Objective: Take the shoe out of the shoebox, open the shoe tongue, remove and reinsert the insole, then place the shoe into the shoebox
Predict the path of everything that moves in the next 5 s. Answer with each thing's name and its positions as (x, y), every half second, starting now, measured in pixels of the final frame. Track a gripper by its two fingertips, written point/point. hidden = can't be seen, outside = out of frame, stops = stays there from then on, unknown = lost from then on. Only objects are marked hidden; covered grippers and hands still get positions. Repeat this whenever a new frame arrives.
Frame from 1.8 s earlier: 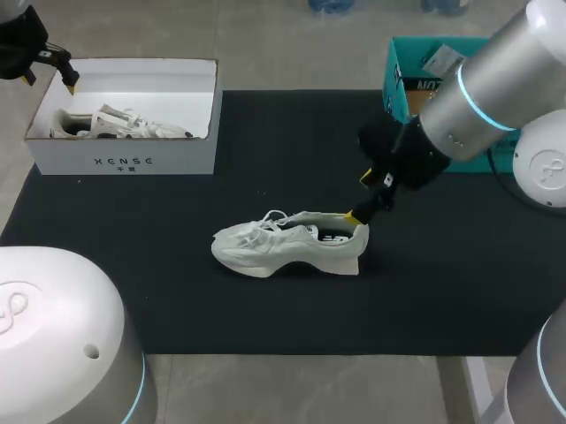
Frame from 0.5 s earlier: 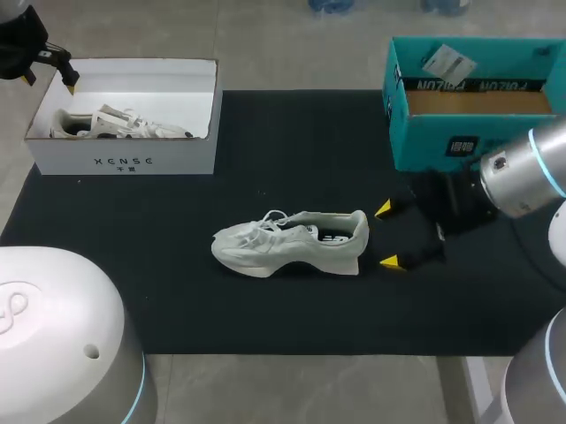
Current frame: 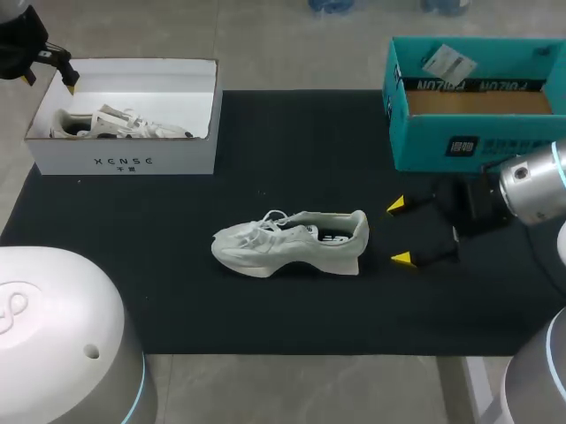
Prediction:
robot's left gripper: (73, 91)/(35, 84) (73, 91)/(35, 84) (73, 91)/(35, 84) (73, 91)/(35, 84) (73, 91)/(35, 84) (73, 91)/(35, 84) (73, 91)/(35, 84) (73, 91)/(35, 84) (73, 91)/(35, 84) (101, 102)/(63, 95) (150, 162)/(111, 147)
robot's right gripper: (395, 261)/(391, 218) (407, 267)/(399, 224) (392, 265)/(385, 223) (369, 267)/(363, 227) (361, 268)/(356, 229) (354, 265)/(349, 226) (348, 269)/(342, 231) (343, 268)/(339, 233) stops

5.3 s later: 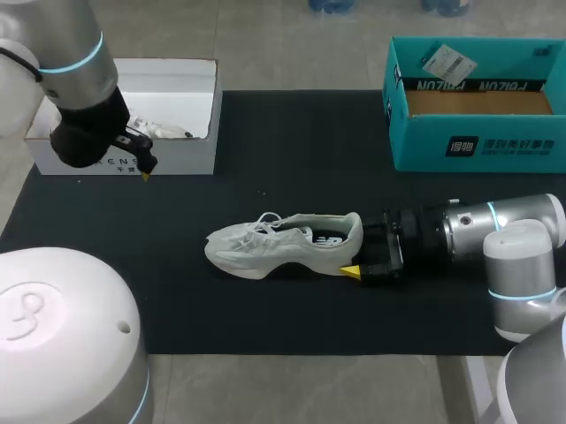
robot's left gripper: (146, 174)/(105, 158) (144, 176)/(103, 160) (208, 193)/(158, 197) (204, 166)/(160, 188) (202, 157)/(172, 190) (217, 159)/(210, 198) (222, 167)/(238, 199) (218, 169)/(244, 190) (232, 183)/(274, 199) (256, 210)/(303, 217) (276, 226)/(321, 233)

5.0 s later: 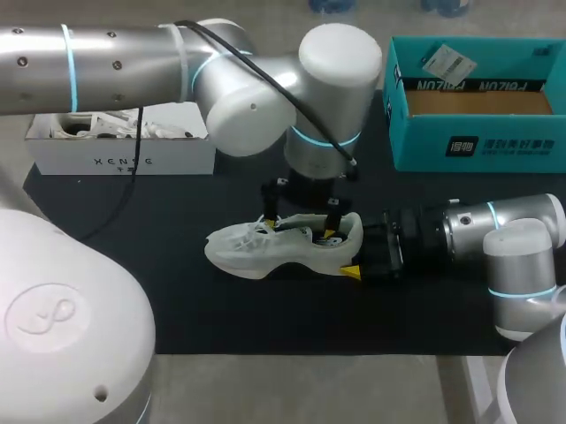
robot's left gripper: (276, 226)/(321, 233) (278, 229)/(321, 235) (271, 232)/(313, 236) (284, 228)/(306, 231) (281, 213)/(282, 213) (257, 211)/(266, 211) (263, 227)/(281, 226) (260, 219)/(260, 219) (241, 226)/(256, 225) (232, 196)/(277, 202) (245, 187)/(282, 209)

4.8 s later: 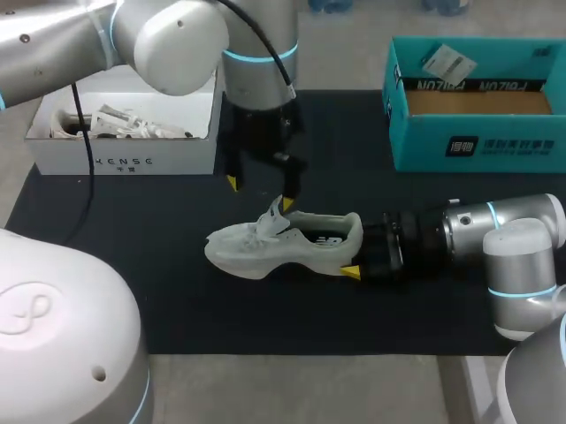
robot's left gripper: (242, 189)/(284, 205) (251, 186)/(278, 214) (290, 206)/(296, 243) (318, 226)/(315, 234) (323, 226)/(323, 226) (314, 238)/(314, 238) (312, 250)/(312, 250) (312, 243)/(309, 256) (313, 241)/(310, 252) (314, 245)/(314, 245) (309, 240)/(309, 240)

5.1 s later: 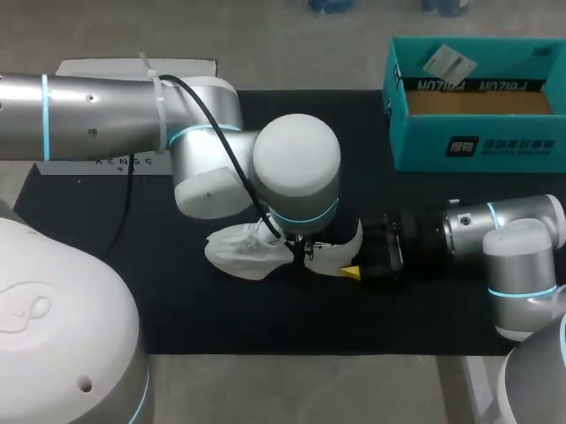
robot's left gripper: (308, 239)/(308, 239) (298, 229)/(298, 229) (315, 223)/(315, 223) (308, 239)/(308, 239) (305, 245)/(303, 250) (311, 240)/(307, 255) (311, 252)/(309, 261) (309, 251)/(309, 251) (309, 239)/(309, 239) (302, 238)/(302, 238) (310, 238)/(310, 238)

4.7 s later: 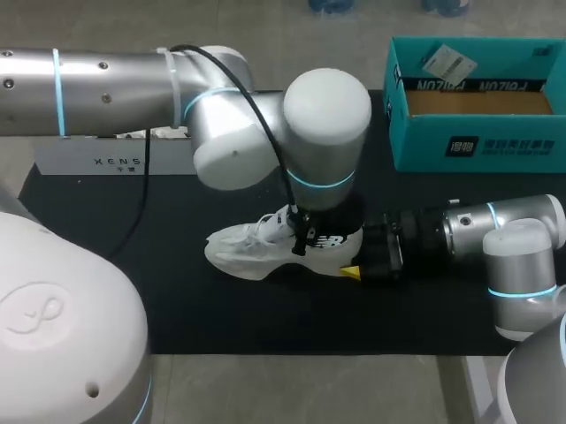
black and blue insole: (289, 245) (289, 245) (289, 245) (289, 245) (289, 245) (289, 246) (289, 246) (289, 244) (290, 241) (290, 237) (293, 232)
robot's left gripper: (305, 237)/(305, 237) (310, 238)/(310, 238) (307, 242)/(307, 242) (309, 240)/(306, 250) (312, 243)/(309, 255) (307, 256)/(307, 256) (307, 256)/(307, 256) (310, 250)/(310, 250) (310, 239)/(310, 239) (310, 228)/(310, 228) (303, 218)/(303, 218)

